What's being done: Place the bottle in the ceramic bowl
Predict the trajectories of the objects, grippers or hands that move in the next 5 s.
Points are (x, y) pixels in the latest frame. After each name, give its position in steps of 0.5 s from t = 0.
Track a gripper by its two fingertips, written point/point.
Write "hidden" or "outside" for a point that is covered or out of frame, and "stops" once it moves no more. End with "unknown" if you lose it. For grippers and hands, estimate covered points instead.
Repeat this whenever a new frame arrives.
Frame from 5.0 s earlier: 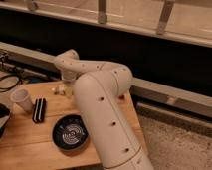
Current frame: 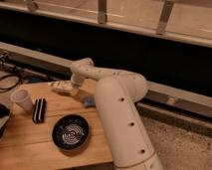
clear plastic bottle with white cap: (64, 87) (65, 90) (65, 93) (66, 96) (67, 99) (67, 101) (68, 104) (69, 107) (70, 109) (73, 109) (76, 108)
robot's right gripper: (71, 91)/(71, 90) (70, 88)/(70, 87) (68, 89)/(68, 88) (72, 92)/(72, 91) (78, 97)/(78, 96) (73, 106)/(73, 105) (71, 111)/(71, 100) (70, 118)/(68, 95) (74, 120)/(72, 103) (84, 124)/(84, 120) (86, 113)/(86, 111)

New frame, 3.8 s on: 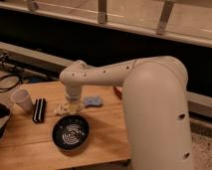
clear plastic bottle with white cap: (69, 109) (72, 109) (75, 109) (76, 108) (76, 108) (76, 108) (76, 108) (76, 108) (76, 108) (75, 106) (74, 105)
robot's right gripper: (72, 117)/(70, 96) (80, 126)/(80, 115) (85, 118)/(85, 117) (88, 107)/(88, 106) (84, 108)/(83, 98) (83, 106)/(82, 97) (80, 112)/(78, 100) (82, 108)/(79, 90) (82, 109)/(79, 93) (81, 114)/(78, 100) (80, 110)/(79, 104)

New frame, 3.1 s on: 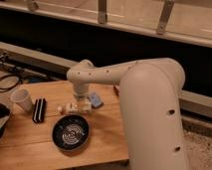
clear plastic bottle with white cap: (76, 108) (76, 108) (76, 108) (75, 106) (74, 105) (70, 104) (65, 103) (64, 106) (63, 110) (64, 114) (66, 119)
robot's right gripper: (79, 112)/(78, 97) (82, 108)/(79, 90) (81, 111)/(78, 94) (81, 114)/(78, 101) (80, 109)/(79, 105) (79, 110)/(77, 103) (71, 105)/(69, 99) (71, 107)/(71, 105) (68, 110)/(68, 108) (69, 112)/(68, 111) (72, 119)/(71, 116)

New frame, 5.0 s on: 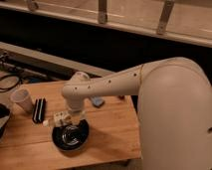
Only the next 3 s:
clear plastic bottle with white cap: (66, 119) (65, 119) (63, 119) (62, 121) (61, 123) (61, 123) (64, 125)
robot's right gripper: (72, 119)/(71, 116) (72, 123)/(69, 114) (72, 126)/(67, 113) (71, 127)/(66, 114) (69, 126)/(66, 118) (70, 131)/(64, 115) (69, 131)/(64, 115)

